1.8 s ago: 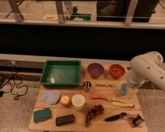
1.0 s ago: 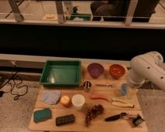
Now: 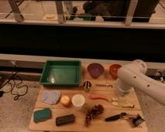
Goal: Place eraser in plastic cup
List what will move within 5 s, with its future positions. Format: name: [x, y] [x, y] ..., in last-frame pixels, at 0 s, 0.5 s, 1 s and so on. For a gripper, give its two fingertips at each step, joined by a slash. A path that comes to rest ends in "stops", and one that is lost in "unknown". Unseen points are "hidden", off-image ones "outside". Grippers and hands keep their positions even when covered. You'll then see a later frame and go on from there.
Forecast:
robot's right gripper: [121, 104]/[114, 86] [115, 110]/[107, 91] [107, 116]/[97, 96] [100, 130]/[87, 110] outside/[74, 127] outside/[63, 130] outside/[59, 130] outside/[57, 126] outside/[54, 118] outside/[59, 118] outside/[61, 117]

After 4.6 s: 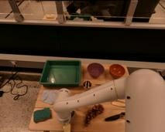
dark rectangular eraser: [67, 119] [67, 119] [68, 119] [71, 118] [73, 119] [76, 124] [77, 117] [76, 103] [79, 89] [83, 92] [86, 91]
robot's right gripper: outside/[60, 117] outside/[61, 117] [66, 130]/[62, 120] [65, 125]/[65, 124] [69, 124]/[68, 123] [71, 130]/[70, 130] [72, 124]/[72, 123] [70, 108]/[69, 107] [73, 93]/[73, 92] [77, 96]/[77, 95] [80, 95]/[80, 95]

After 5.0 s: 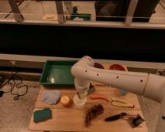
dark rectangular eraser: [86, 91] [87, 90] [87, 90] [87, 91] [88, 90] [88, 90] [95, 87] [103, 84] [109, 82] [110, 82] [112, 81]
robot's right gripper: [80, 95]/[80, 95] [82, 95]/[81, 94] [82, 95]/[81, 94] [82, 95]/[81, 94] [82, 94]/[81, 93] [82, 94]/[81, 93] [87, 91]/[87, 90] [96, 86]/[96, 85] [103, 83]/[103, 82] [103, 83]/[103, 82] [105, 81]/[105, 80]

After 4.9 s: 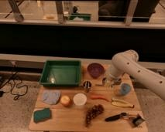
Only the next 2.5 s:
dark rectangular eraser: [112, 81] [114, 79] [117, 78] [119, 78] stops
robot's right gripper: [105, 82]/[104, 80] [108, 79]/[108, 78] [110, 77]/[110, 76] [113, 76]/[114, 75] [113, 76]/[113, 75] [115, 74]/[115, 74]

